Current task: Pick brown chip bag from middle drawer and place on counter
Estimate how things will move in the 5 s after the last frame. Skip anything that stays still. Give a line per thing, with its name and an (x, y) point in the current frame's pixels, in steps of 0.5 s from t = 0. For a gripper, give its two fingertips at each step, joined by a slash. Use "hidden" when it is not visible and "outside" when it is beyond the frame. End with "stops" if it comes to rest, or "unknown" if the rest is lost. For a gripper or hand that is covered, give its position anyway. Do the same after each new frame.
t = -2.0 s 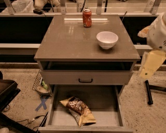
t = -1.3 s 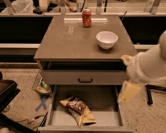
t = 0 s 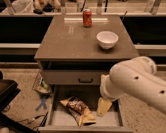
brown chip bag: (79, 111) (79, 111) (79, 111) (79, 111) (79, 111) (79, 111) (78, 111) (78, 111) (78, 111) (82, 108) (85, 105)
robot gripper: (100, 115)/(102, 76) (90, 124)/(95, 89) (83, 124)/(89, 94) (82, 122)/(87, 93) (79, 118)/(85, 93) (77, 115)/(83, 95) (77, 115)/(82, 101) (77, 115)/(81, 105) (78, 114)/(80, 109) (81, 110)/(83, 105) (84, 106)/(87, 101)

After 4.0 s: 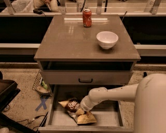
brown chip bag: (78, 111) (82, 108) (85, 105) (87, 102) (85, 99) (84, 93) (78, 71) (69, 47) (65, 40) (64, 37) (61, 30)
robot gripper: (78, 114)/(80, 109) (81, 110)/(83, 105) (84, 106)/(87, 101) (85, 102)/(88, 98) (83, 100)/(86, 96) (82, 93)/(85, 89) (76, 70)/(79, 66) (68, 47)/(71, 42) (64, 41)/(67, 36) (63, 38)/(66, 34) (60, 31)/(63, 27)

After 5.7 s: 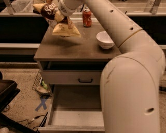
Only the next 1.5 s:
brown chip bag: (58, 21) (57, 21) (55, 28) (54, 34)
robot gripper: (57, 21)/(60, 18) (56, 22)/(59, 19) (54, 24)/(58, 16) (52, 26)/(59, 12)

